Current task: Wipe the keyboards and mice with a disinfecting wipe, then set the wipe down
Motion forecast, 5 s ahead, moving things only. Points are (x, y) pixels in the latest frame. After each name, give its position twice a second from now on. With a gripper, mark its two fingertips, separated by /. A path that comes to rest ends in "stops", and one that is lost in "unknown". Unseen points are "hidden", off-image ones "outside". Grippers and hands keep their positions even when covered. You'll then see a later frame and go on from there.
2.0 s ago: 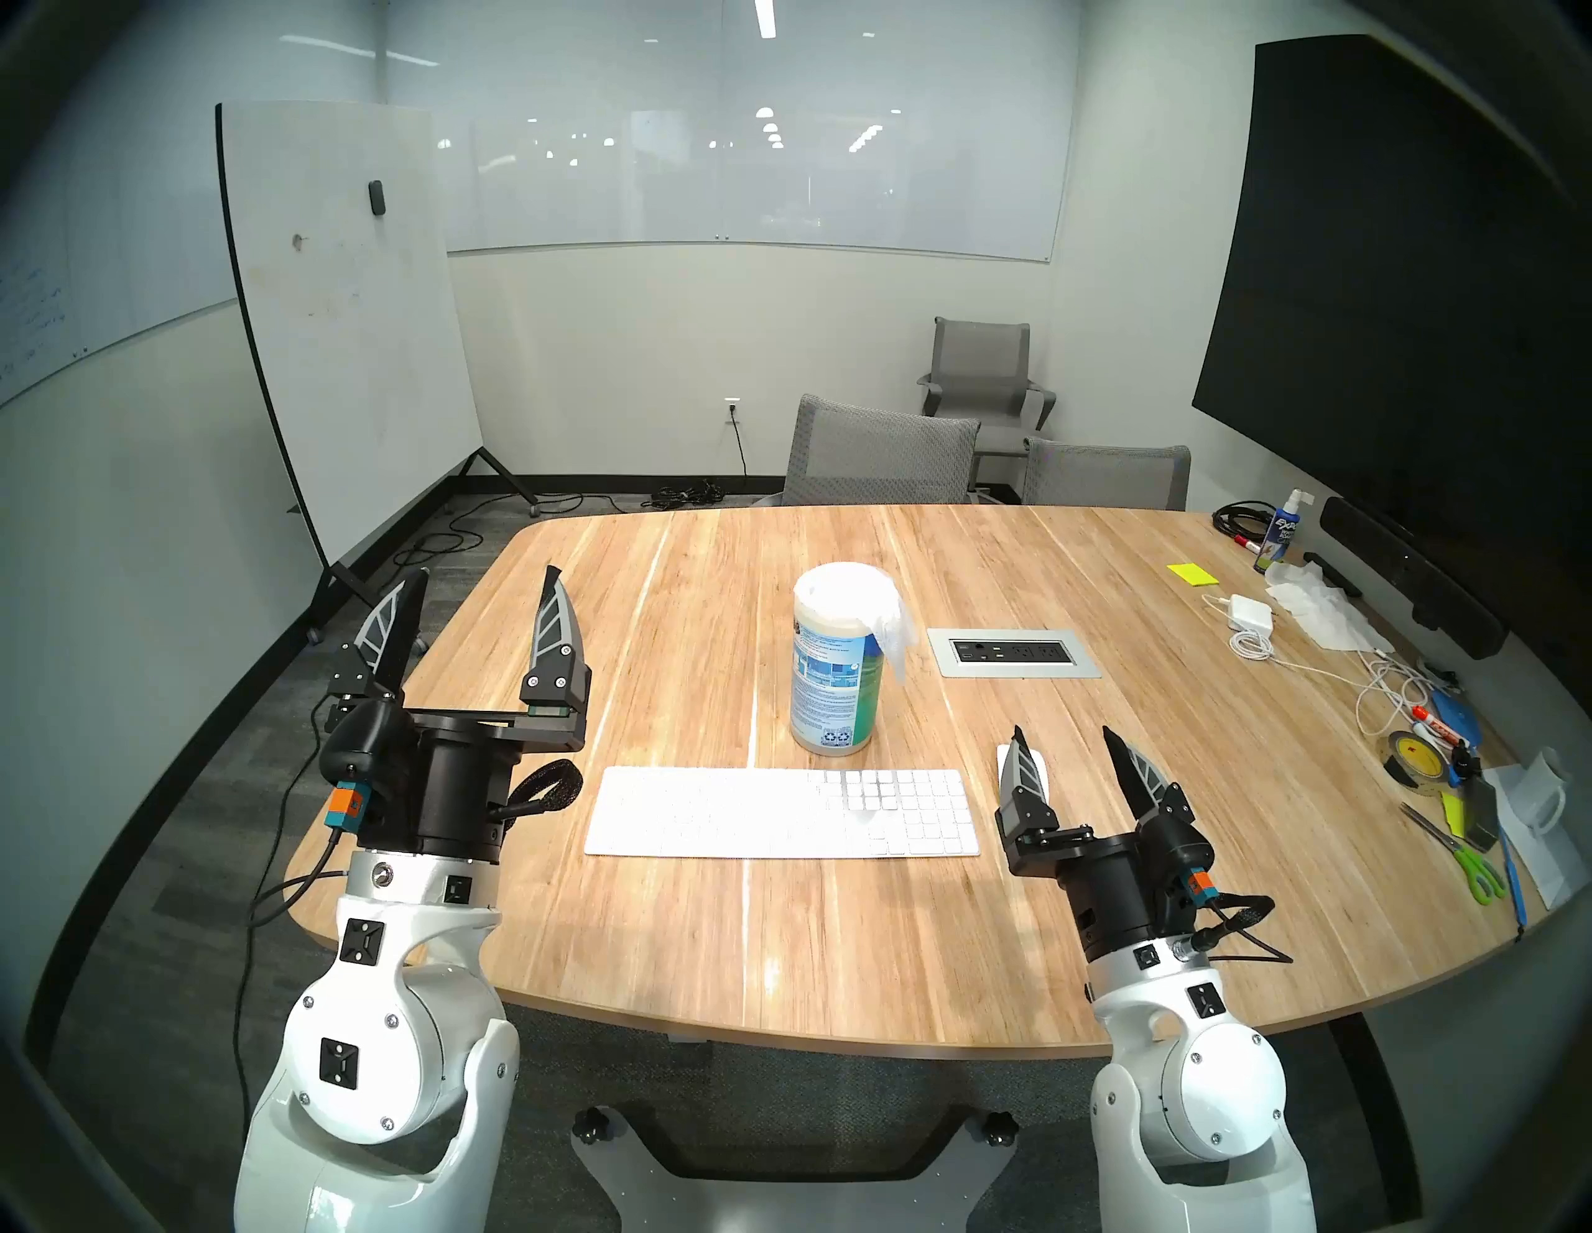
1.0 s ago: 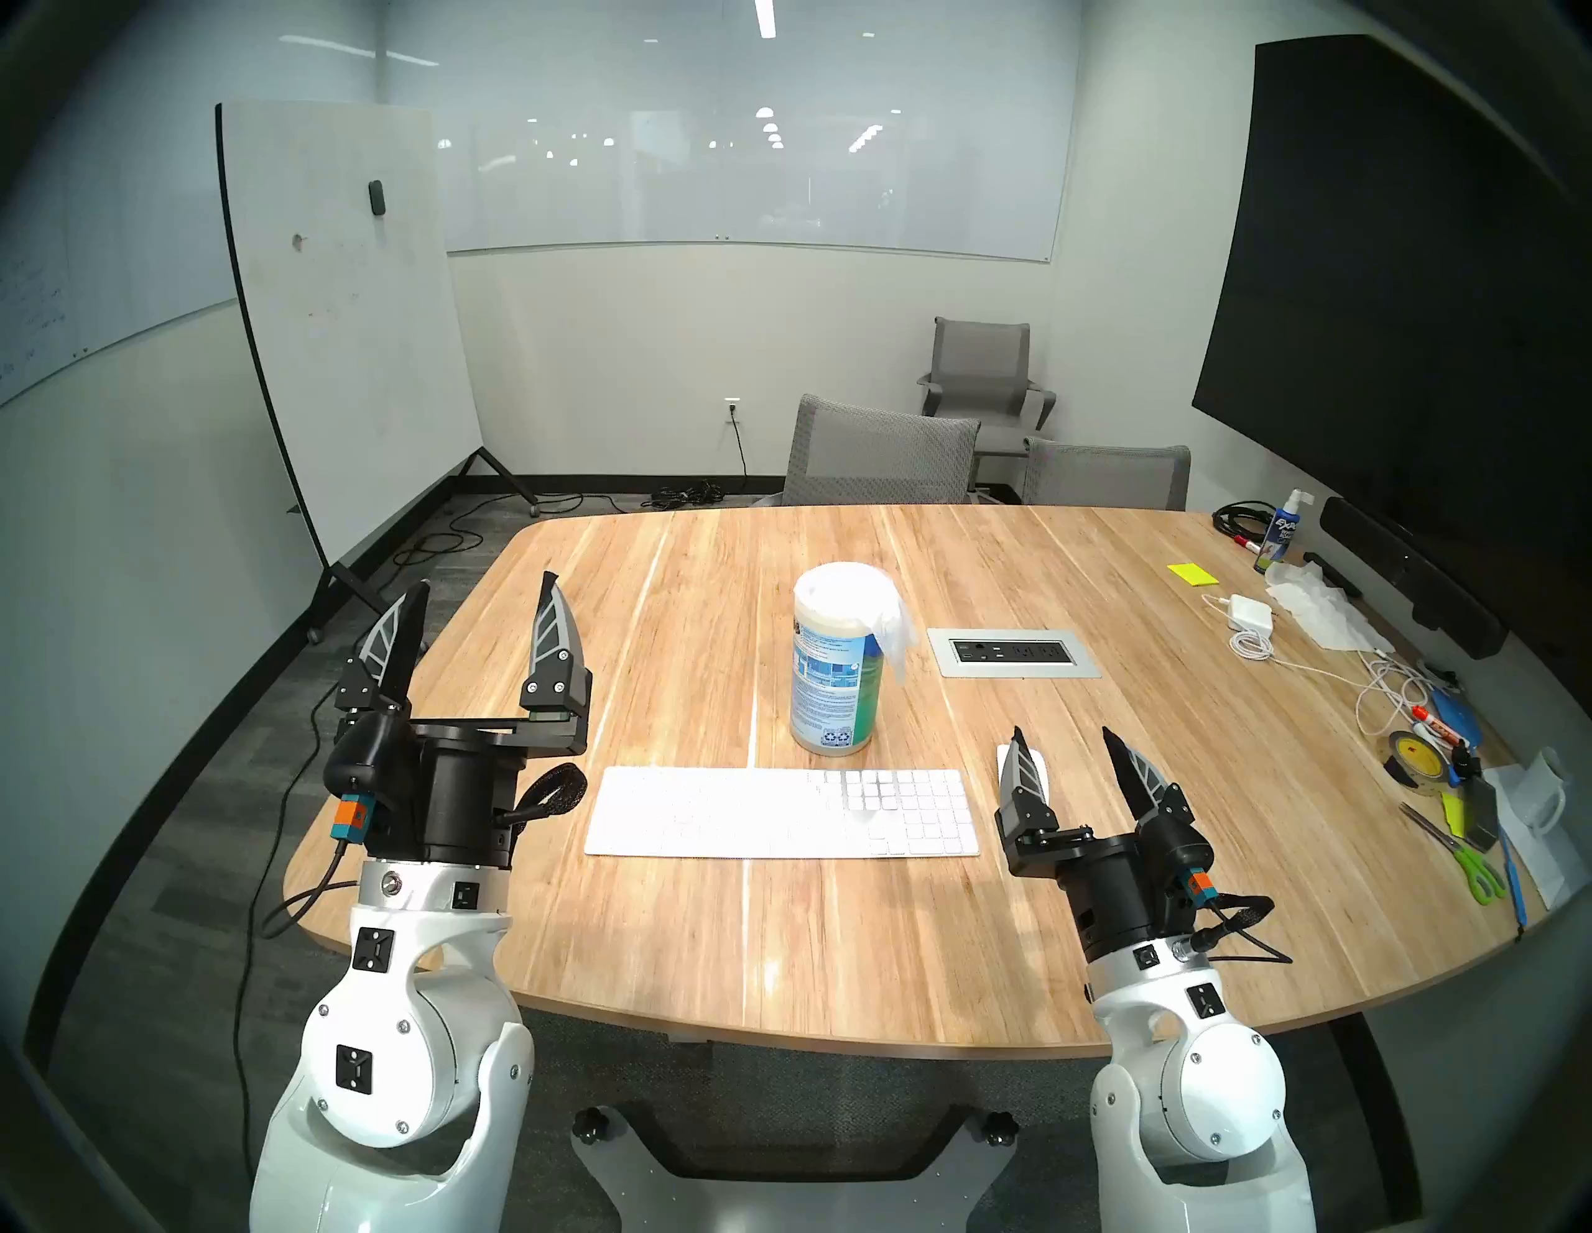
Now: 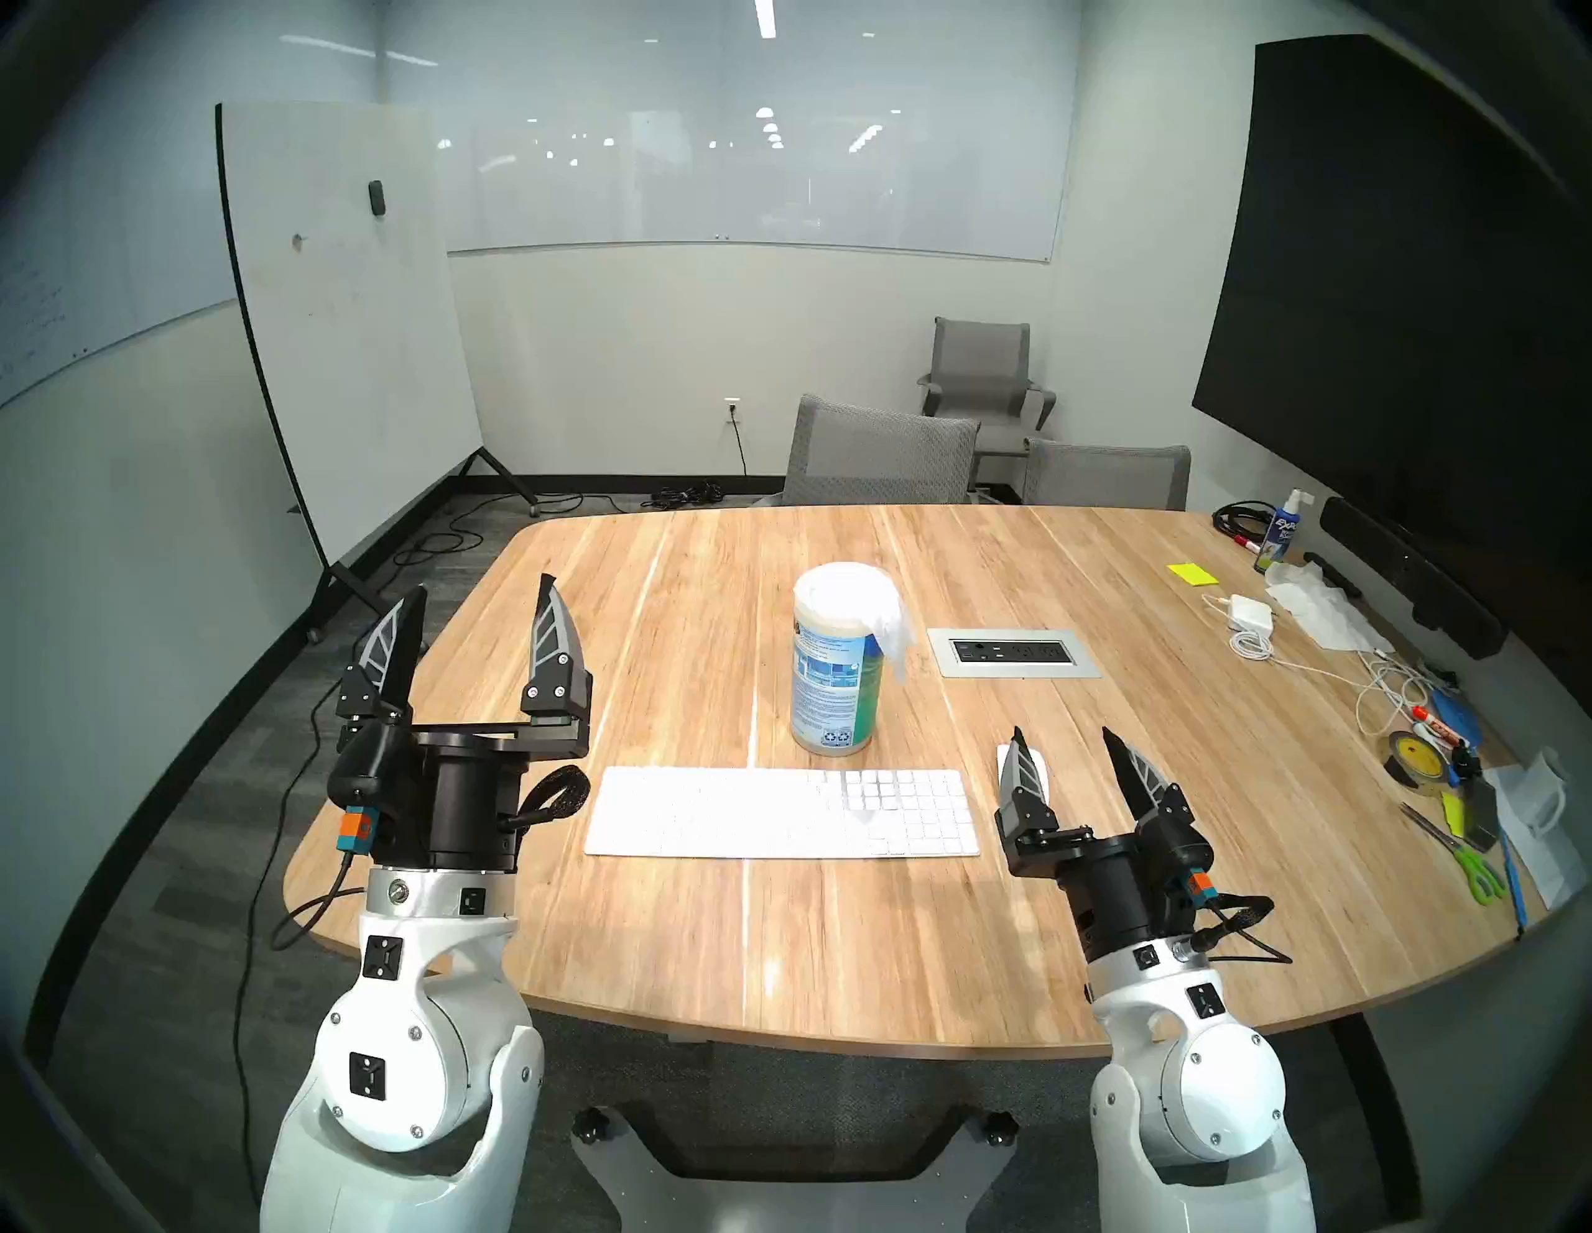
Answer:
robot's left gripper: (426, 582)/(542, 573) (428, 603)/(544, 591) (421, 594)/(540, 585) (466, 608)/(576, 605) (533, 619)/(631, 619) (586, 609)/(675, 610) (625, 593)/(709, 596) (653, 575)/(732, 579) (672, 550)/(747, 557) (688, 521)/(761, 532) (698, 482)/(768, 497)
robot's right gripper: (1100, 735)/(1015, 735) (1100, 736)/(1015, 735) (1100, 736)/(1015, 735) (1096, 744)/(1012, 744) (1088, 760)/(1005, 760) (1081, 774)/(1000, 774) (1077, 783)/(997, 782) (1074, 788)/(994, 788) stops

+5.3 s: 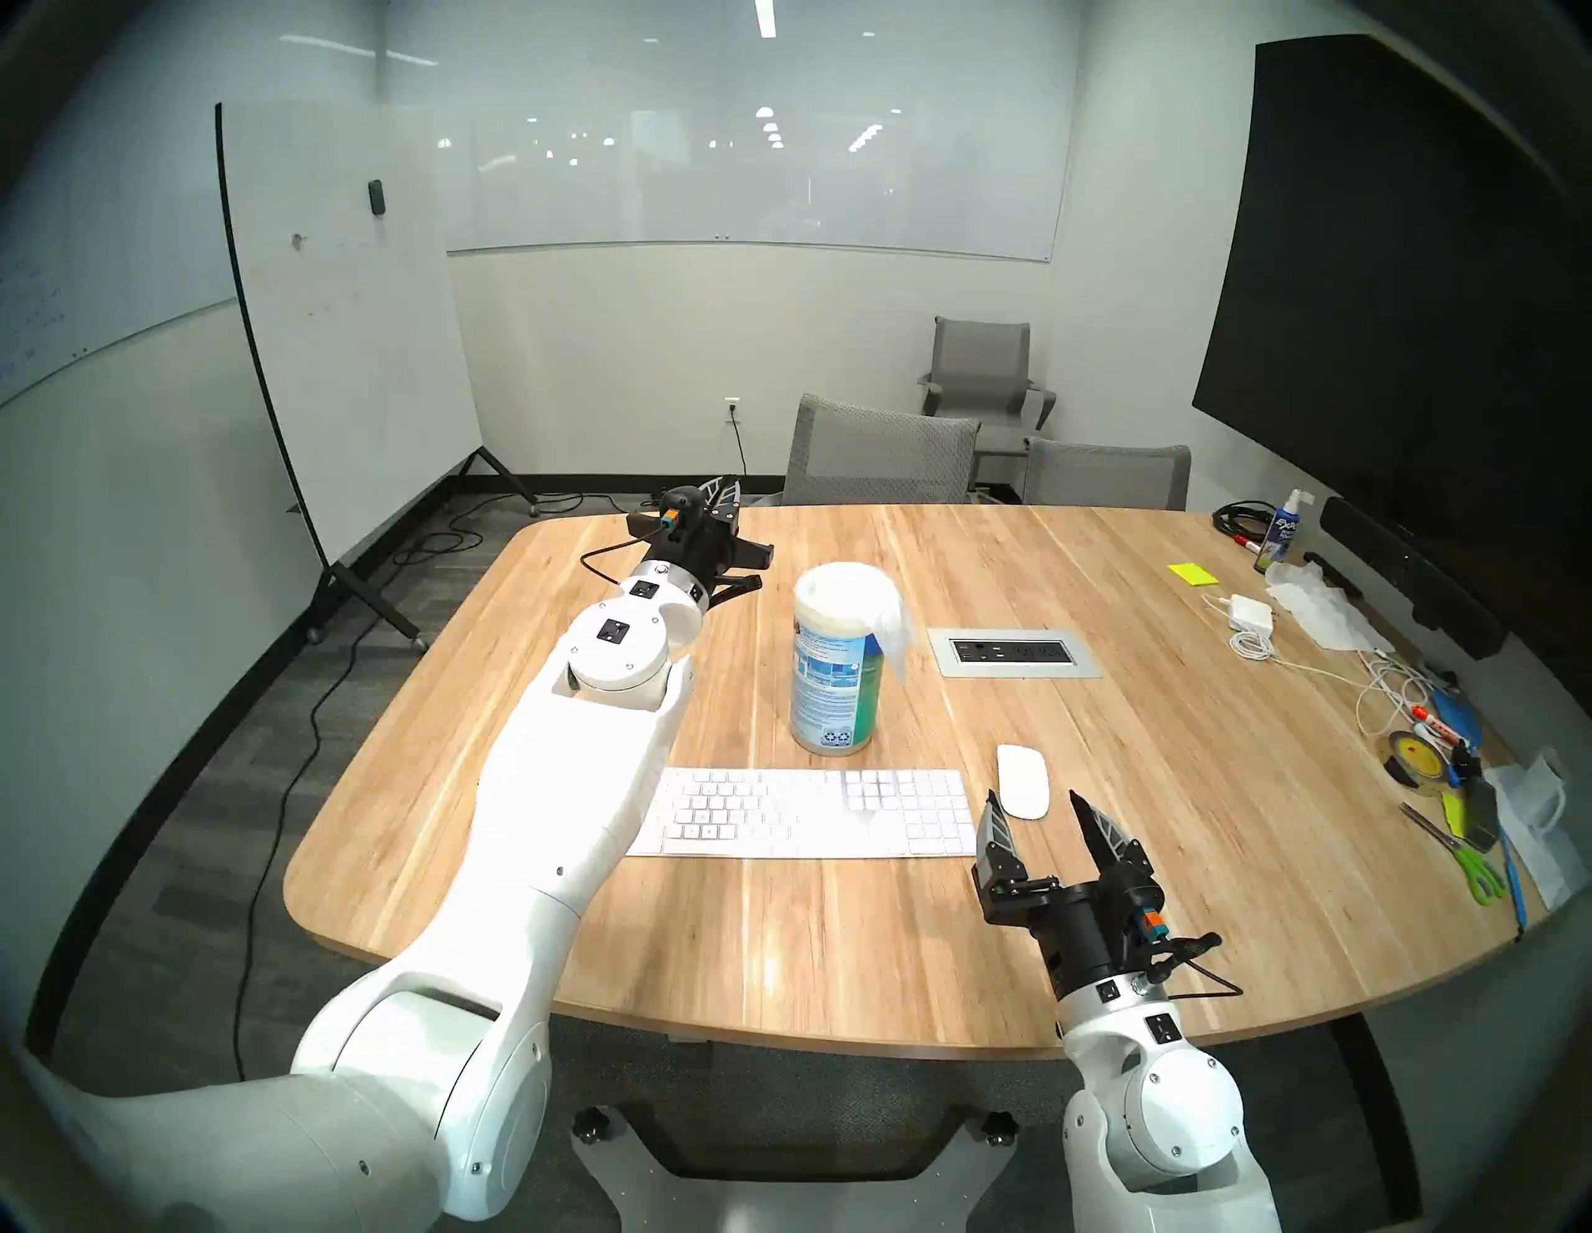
robot's left gripper: (707, 465)/(763, 478) (739, 495)/(742, 496) (743, 499)/(772, 507) (737, 493)/(797, 509) (751, 496)/(810, 512) (748, 418)/(811, 430) (769, 446)/(832, 457) (765, 471)/(828, 481) (778, 424)/(847, 439) (766, 422)/(838, 444) (748, 437)/(814, 455)
robot's right gripper: (1067, 797)/(989, 797) (1067, 791)/(989, 790) (1069, 782)/(990, 781) (1069, 775)/(991, 775) (1074, 762)/(994, 761) (1078, 751)/(998, 751) (1083, 742)/(1002, 741) (1088, 737)/(1006, 736) stops

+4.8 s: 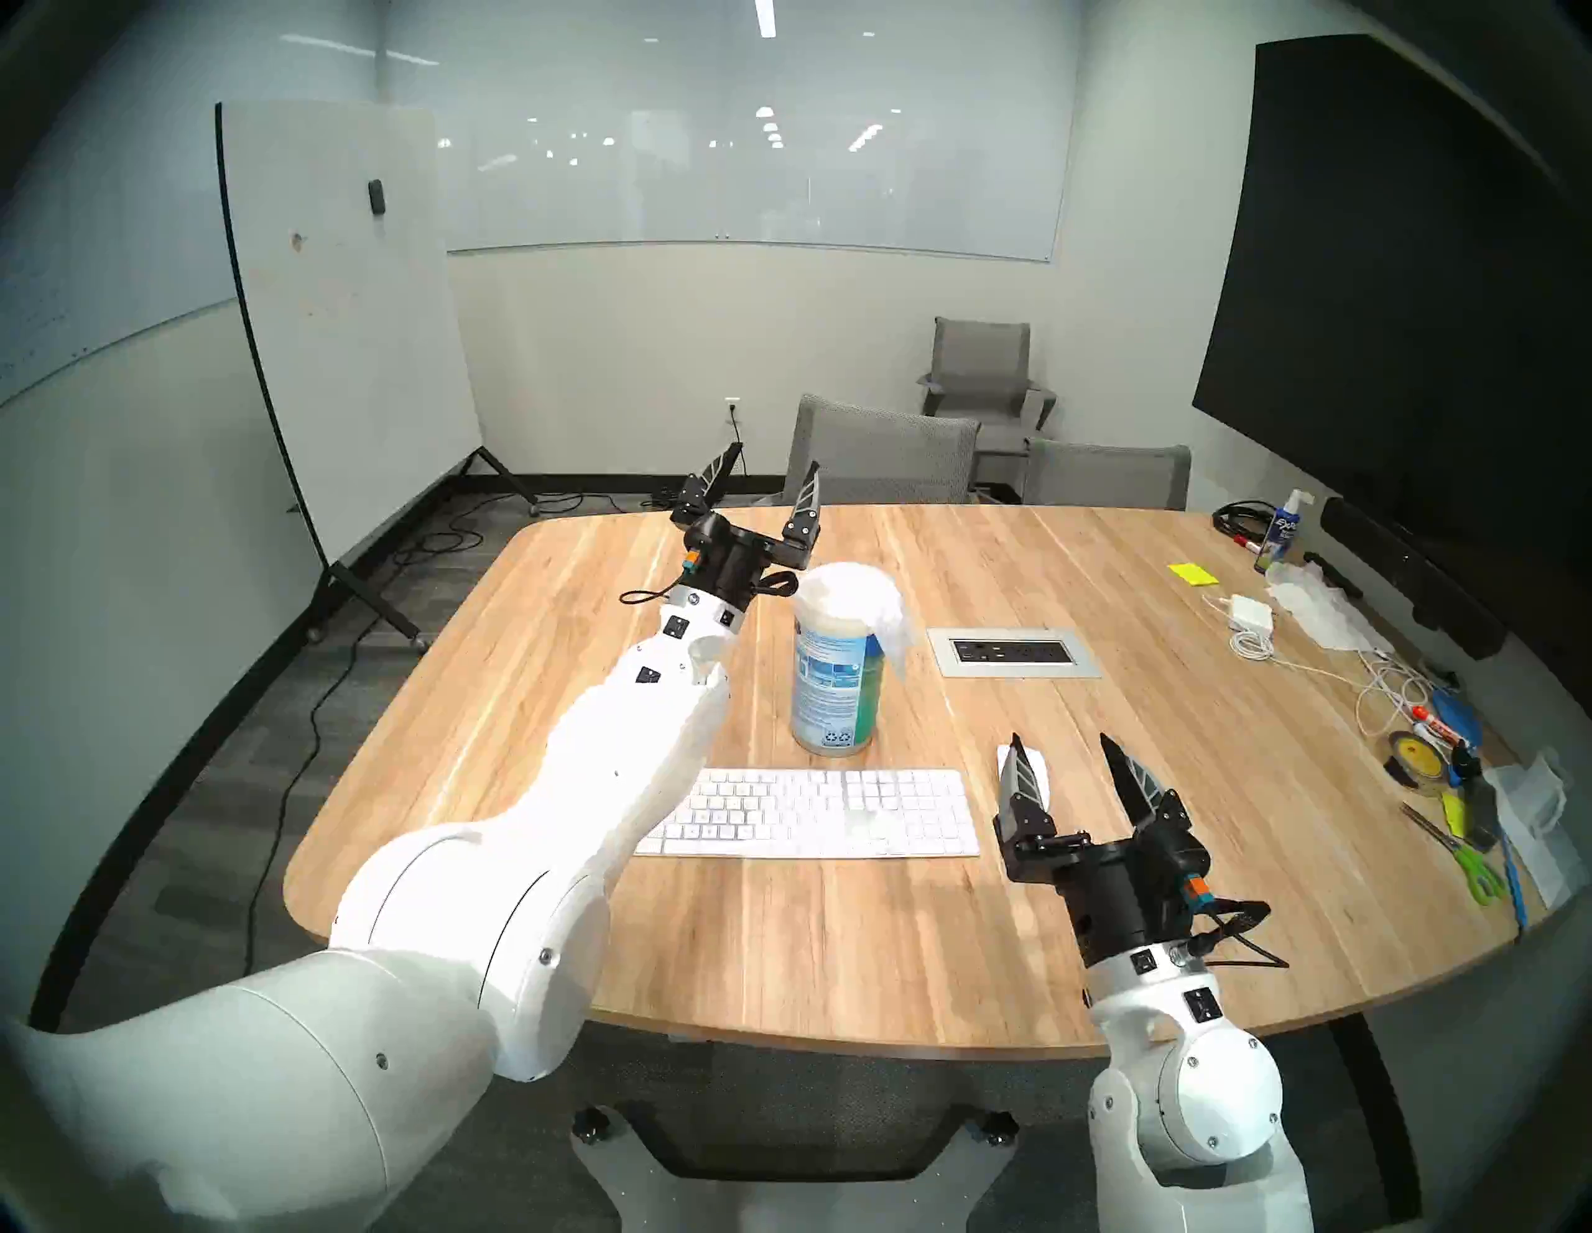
robot's left gripper: (745, 436)/(814, 456) (764, 432)/(828, 453) (729, 390)/(800, 410) (746, 400)/(821, 424) (696, 393)/(774, 416) (654, 424)/(723, 437) (705, 499)/(765, 522) (729, 497)/(787, 537) (729, 516)/(783, 562) (768, 544)/(784, 558) (779, 509)/(816, 547)

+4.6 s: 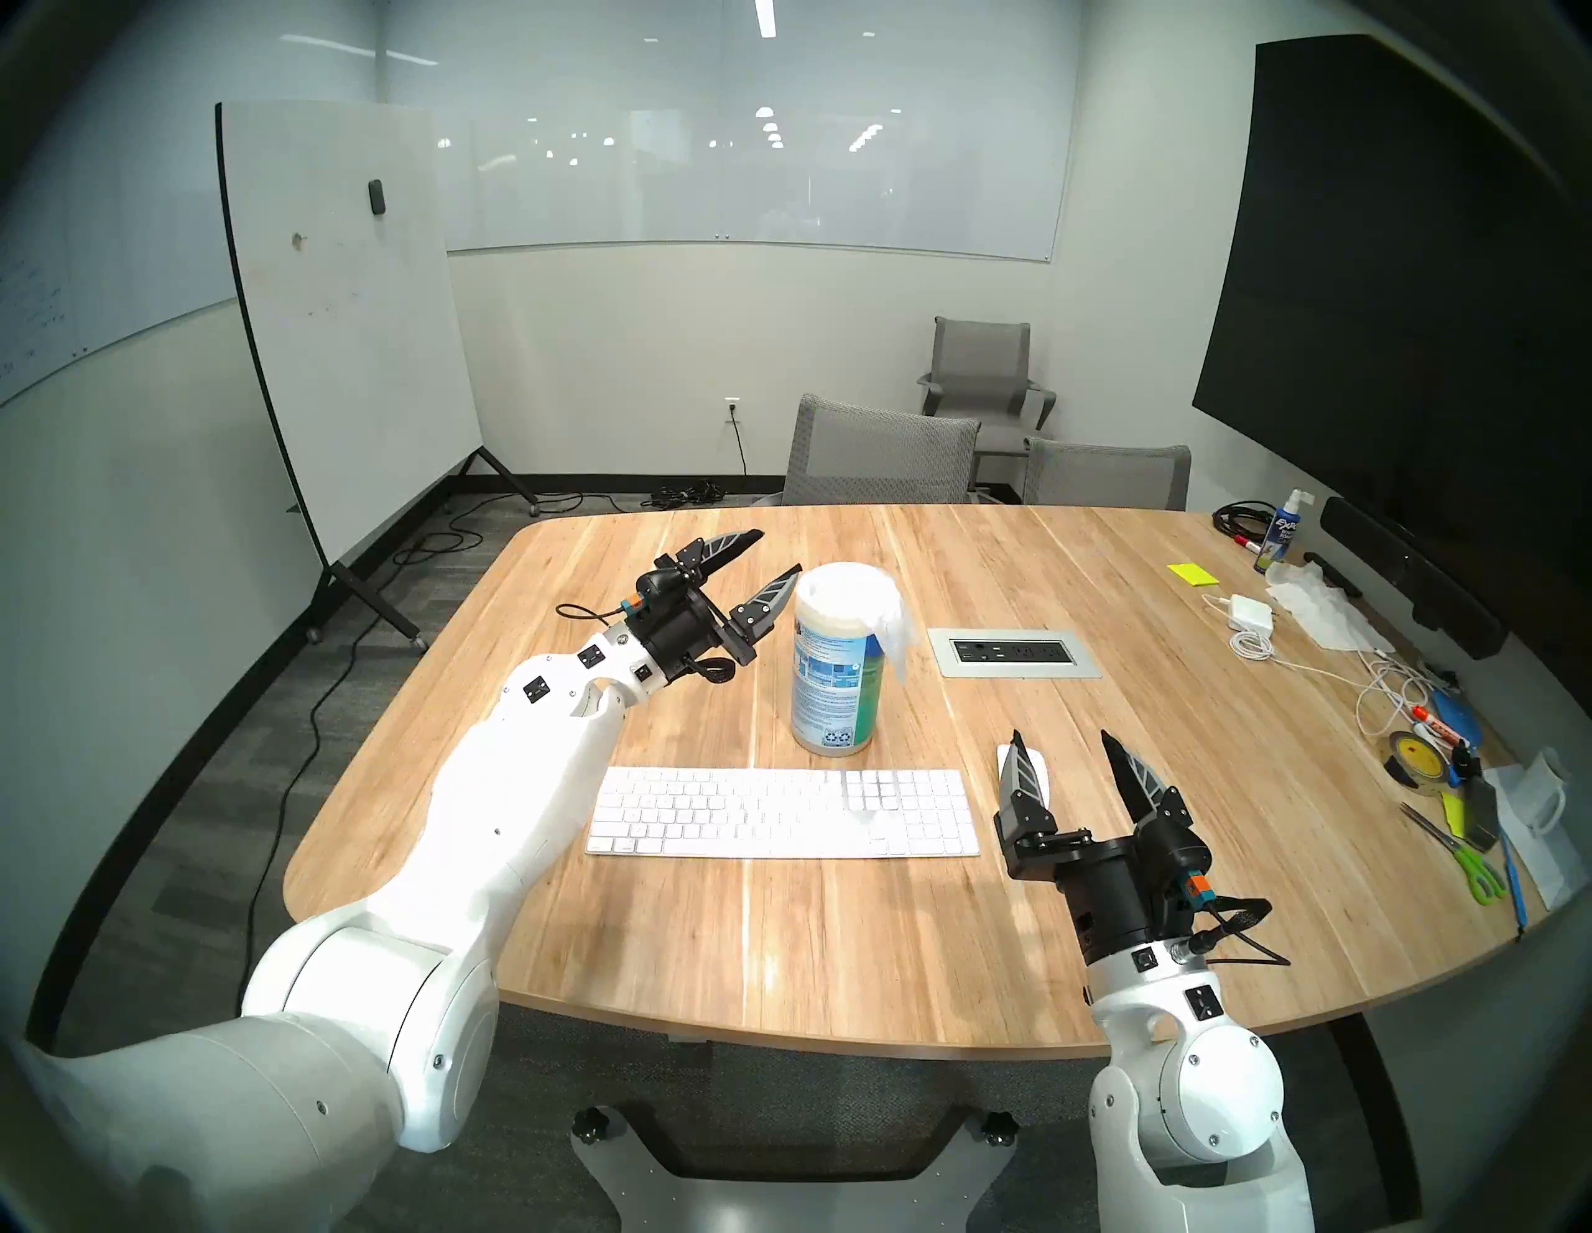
robot's left gripper: (775, 538)/(789, 551) (782, 507)/(817, 545) (807, 526)/(809, 528) (814, 547)/(815, 548) (819, 550)/(820, 552) (787, 540)/(788, 542) (783, 519)/(783, 521) (805, 532)/(807, 534) (825, 526)/(826, 528) (827, 569)/(828, 571) (835, 577)/(835, 580)

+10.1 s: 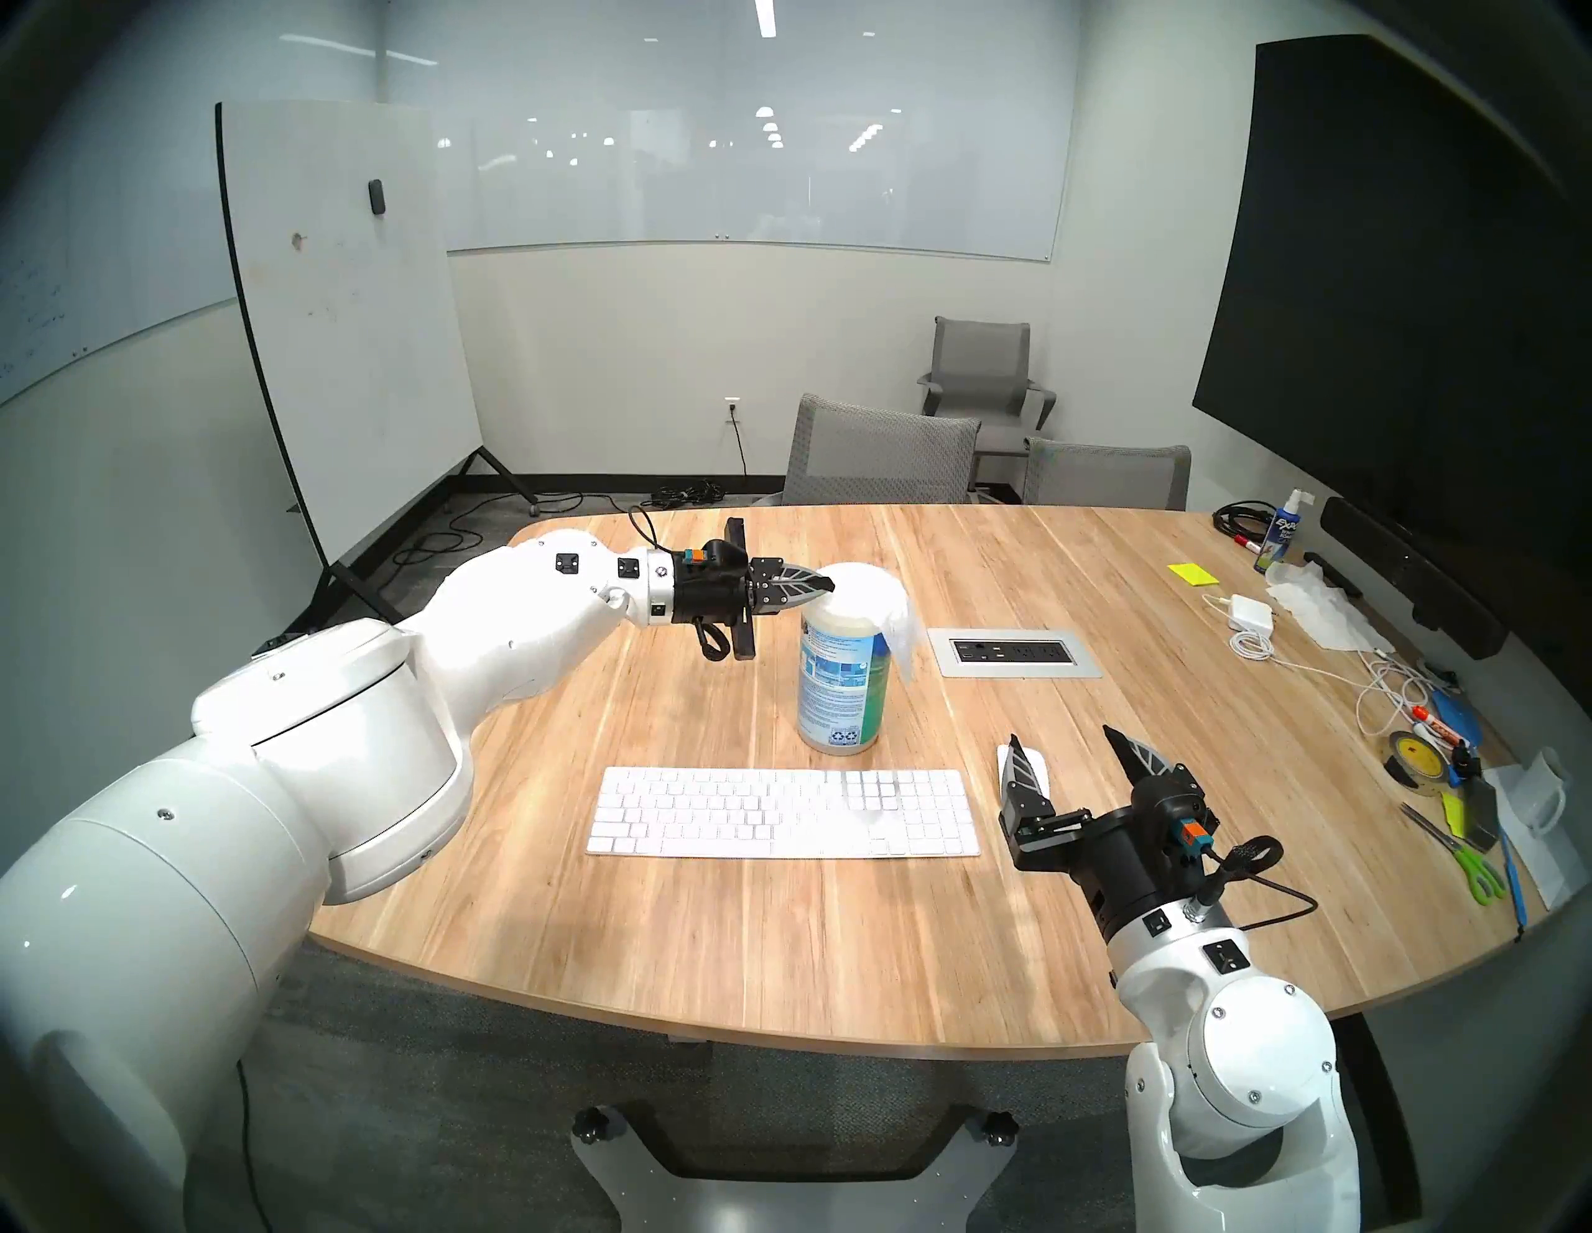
robot's right gripper: (1104, 734)/(1014, 743) (1101, 767)/(1017, 777) (1037, 780)/(960, 799) (1043, 796)/(969, 817) (1024, 779)/(954, 801) (1008, 758)/(940, 782) (1000, 747)/(934, 775) (987, 726)/(923, 755) (979, 713)/(915, 742) (998, 703)/(936, 735) (978, 687)/(919, 722)

